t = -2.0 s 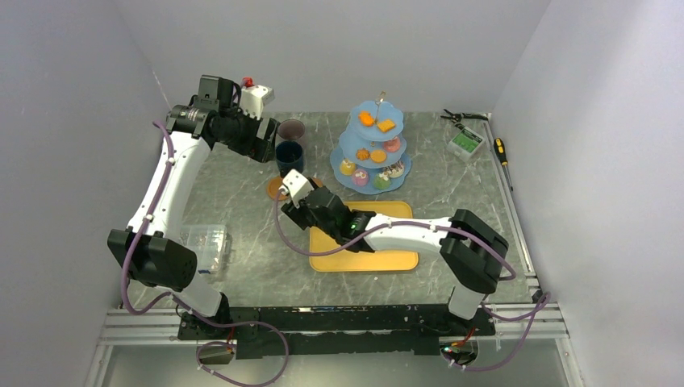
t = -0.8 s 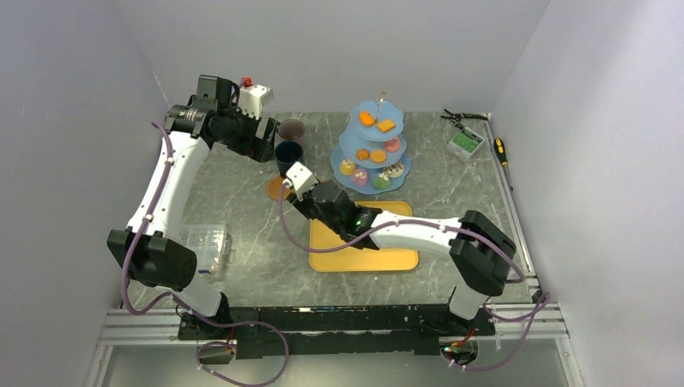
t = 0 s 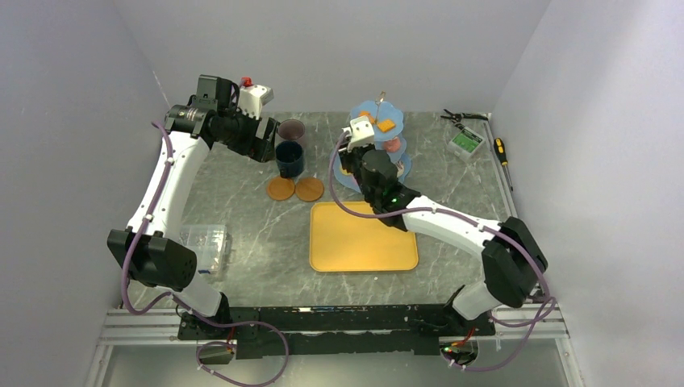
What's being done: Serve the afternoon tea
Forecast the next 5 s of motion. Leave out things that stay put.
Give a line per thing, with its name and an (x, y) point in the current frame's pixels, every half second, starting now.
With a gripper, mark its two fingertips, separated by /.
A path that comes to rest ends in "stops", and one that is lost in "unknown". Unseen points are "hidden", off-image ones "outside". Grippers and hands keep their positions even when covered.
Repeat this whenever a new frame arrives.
black tongs: (347, 158) (345, 154) (345, 152) (344, 151) (346, 150) (345, 176) (363, 213) (366, 233) (369, 241) stops
robot's right gripper: (342, 142)/(354, 138) (345, 139)/(358, 137) (349, 134)/(362, 133) (341, 133)/(359, 130) (340, 136)/(359, 132) (338, 167)/(355, 163) (365, 199)/(378, 205) (367, 221)/(377, 230) (369, 227)/(381, 247) (368, 213)/(384, 238) (310, 200)/(335, 200)

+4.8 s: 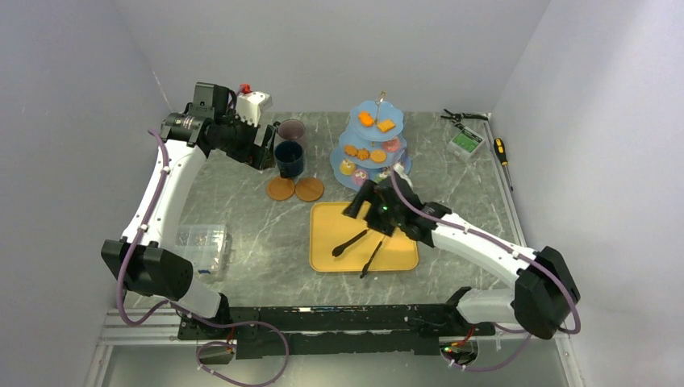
black tongs: (369, 244) (369, 244) (369, 244) (405, 242) (437, 240) stops
yellow tray: (363, 236) (363, 236) (363, 236) (403, 233) (434, 230) stops
round wooden coaster: (309, 189) hidden (309, 189) (309, 189) (309, 189) (309, 189) (313, 193) (317, 198) (335, 208) (352, 218) (356, 220)
robot's left gripper: (250, 152)/(275, 164) (245, 151)/(270, 162) (236, 149)/(262, 158) (233, 163)/(258, 174) (239, 182)/(261, 194) (242, 184)/(264, 195) (230, 180)/(253, 187) (232, 177)/(256, 184) (245, 174)/(267, 186) (252, 177)/(273, 191) (266, 181)/(284, 200)
robot's right gripper: (344, 211)/(368, 224) (298, 218)/(319, 212) (309, 226)/(319, 221) (346, 228)/(349, 227) (383, 224)/(388, 224) (325, 192)/(331, 190) (305, 191)/(307, 190) (322, 201)/(323, 200) (359, 221)/(360, 221) (363, 211)/(365, 210) (360, 207)/(362, 207)

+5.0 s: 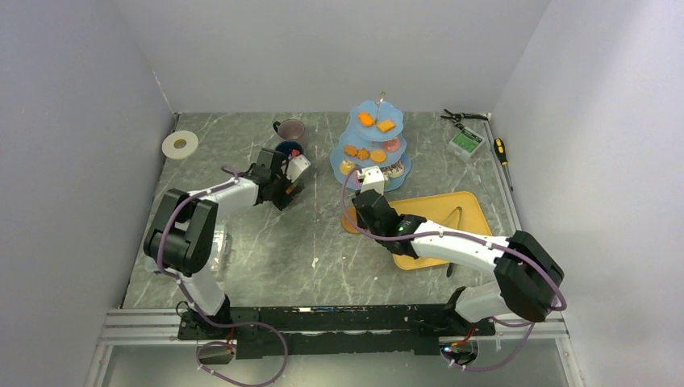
round wooden coaster: (284, 190) (294, 205) (300, 221) (312, 224) (317, 224) stops
robot's left gripper: (266, 181)/(285, 200) (279, 196)/(295, 217) (297, 202)/(311, 224) (313, 203)/(326, 226) (314, 202)/(328, 224) (287, 152)/(306, 171) (259, 145)/(275, 157) (271, 134)/(286, 150) (279, 133)/(291, 147) (285, 149)/(291, 154) (283, 169)/(284, 170)
robot's right gripper: (360, 207)/(362, 207) (361, 221)/(363, 221) (362, 212)/(363, 212) (366, 209)/(367, 209) (363, 213)/(363, 213) (362, 202)/(365, 201) (355, 212)/(358, 211) (357, 214)/(360, 214) (357, 214)/(360, 214) (358, 213)/(360, 213) (346, 209)/(365, 205)

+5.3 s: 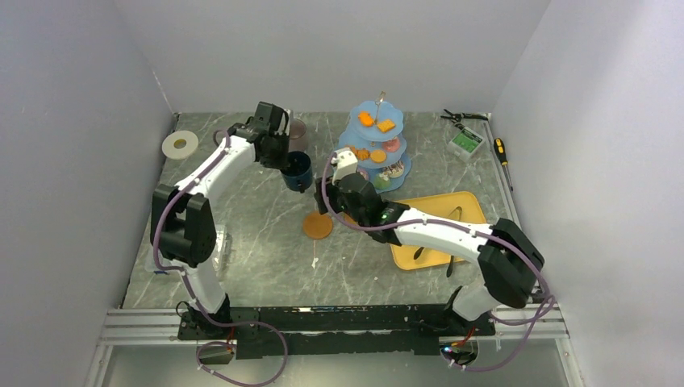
dark blue mug: (298, 171) (300, 176) (300, 176) (302, 176) (314, 176) (341, 189) (357, 202) (359, 206) stops
robot's left gripper: (284, 168)/(285, 168) (287, 175)/(289, 175) (290, 176)/(291, 176) (290, 171)/(291, 171) (285, 163)/(310, 164) (257, 155)/(283, 156) (252, 159)/(278, 160) (252, 160)/(278, 161) (252, 159)/(278, 161) (254, 140)/(279, 145) (269, 124)/(288, 137)
robot's right gripper: (315, 195)/(334, 187) (296, 187)/(307, 180) (302, 192)/(313, 186) (308, 188)/(312, 186) (322, 191)/(327, 189) (347, 205)/(352, 204) (367, 221)/(371, 220) (363, 225)/(368, 224) (363, 224)/(367, 223) (357, 224)/(374, 220) (351, 219)/(375, 214)

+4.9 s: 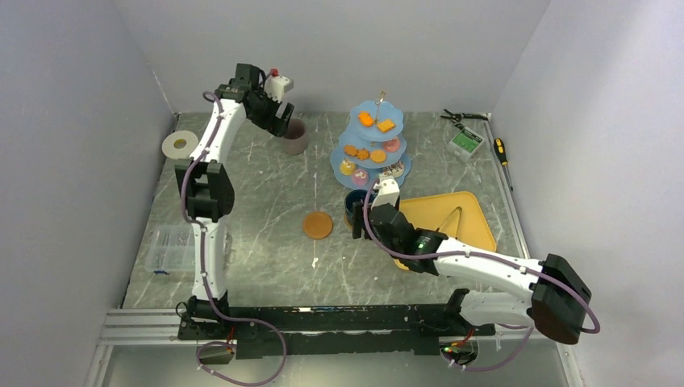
mauve mug: (292, 136) (292, 136) (292, 136) (292, 136) (292, 138) (283, 161) (277, 168) (278, 171) (279, 174) (281, 177) (282, 179)
robot's left gripper: (268, 123)/(287, 134) (284, 113)/(300, 129) (290, 108)/(303, 126) (291, 119)/(296, 126) (286, 126)/(288, 128) (270, 158)/(272, 158) (262, 180)/(278, 177) (265, 145)/(281, 149) (269, 153)/(274, 156) (269, 165)/(270, 165) (269, 180)/(270, 180)
robot's right gripper: (352, 218)/(375, 213) (351, 225)/(374, 221) (356, 225)/(378, 222) (359, 226)/(380, 223) (361, 225)/(379, 223) (360, 225)/(377, 222) (359, 225)/(376, 223) (358, 226)/(375, 223) (358, 226)/(375, 224) (348, 221)/(372, 216) (298, 209)/(325, 197)

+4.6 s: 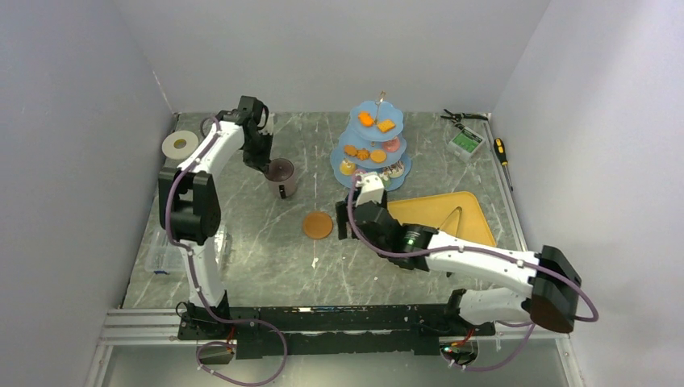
mauve mug: (281, 177) (283, 180) (284, 182) (290, 187) (302, 197) (311, 207) (314, 213) stops
robot's left gripper: (267, 172)/(268, 172) (274, 182)/(275, 182) (277, 183)/(278, 183) (274, 183)/(287, 182) (260, 173)/(288, 171) (248, 178)/(275, 176) (244, 176)/(271, 174) (244, 175)/(271, 173) (242, 174)/(269, 173) (234, 166)/(261, 165) (224, 185)/(250, 183)
robot's right gripper: (338, 218)/(365, 210) (289, 209)/(315, 195) (289, 209)/(306, 198) (302, 202)/(306, 199) (324, 221)/(329, 219) (322, 228)/(326, 225) (322, 233)/(326, 230) (323, 234)/(327, 232) (314, 234)/(336, 221) (369, 183)/(401, 181) (451, 185)/(480, 200)

